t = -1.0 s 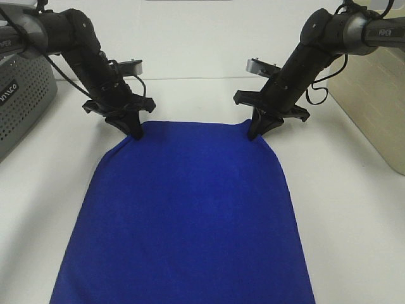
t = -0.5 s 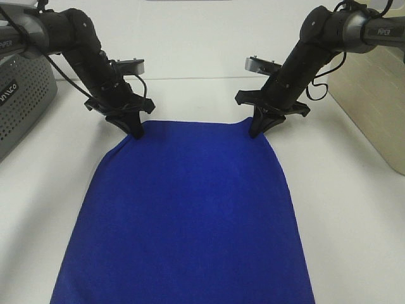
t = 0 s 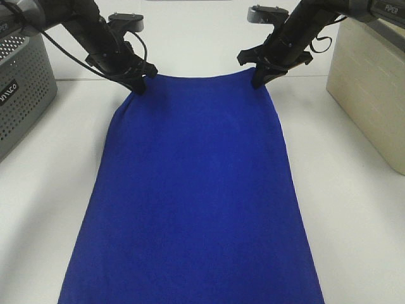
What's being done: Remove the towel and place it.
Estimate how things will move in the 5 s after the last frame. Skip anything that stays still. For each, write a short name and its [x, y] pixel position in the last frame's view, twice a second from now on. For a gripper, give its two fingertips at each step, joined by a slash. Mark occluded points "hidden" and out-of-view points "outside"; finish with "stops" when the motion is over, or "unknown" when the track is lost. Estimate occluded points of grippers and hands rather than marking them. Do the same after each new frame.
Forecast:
blue towel: [194, 203] [193, 195] [192, 188] [191, 190] [190, 193] [189, 196] [189, 198] [189, 200] stops
left gripper: [139, 94]/[144, 91] [146, 75]/[150, 71] [153, 61]/[156, 55] [153, 70]/[157, 65] [153, 77]/[156, 73] [153, 83]/[156, 79] [145, 82]/[153, 80] [125, 70]/[145, 75] [105, 59]/[137, 70] outside outside
right gripper: [252, 85]/[256, 88] [250, 66]/[254, 70] [247, 48]/[251, 52] [237, 46]/[241, 51] [229, 52]/[233, 56] [228, 61]/[232, 65] [228, 65]/[236, 68] [229, 60]/[248, 62] [230, 56]/[261, 55] outside outside

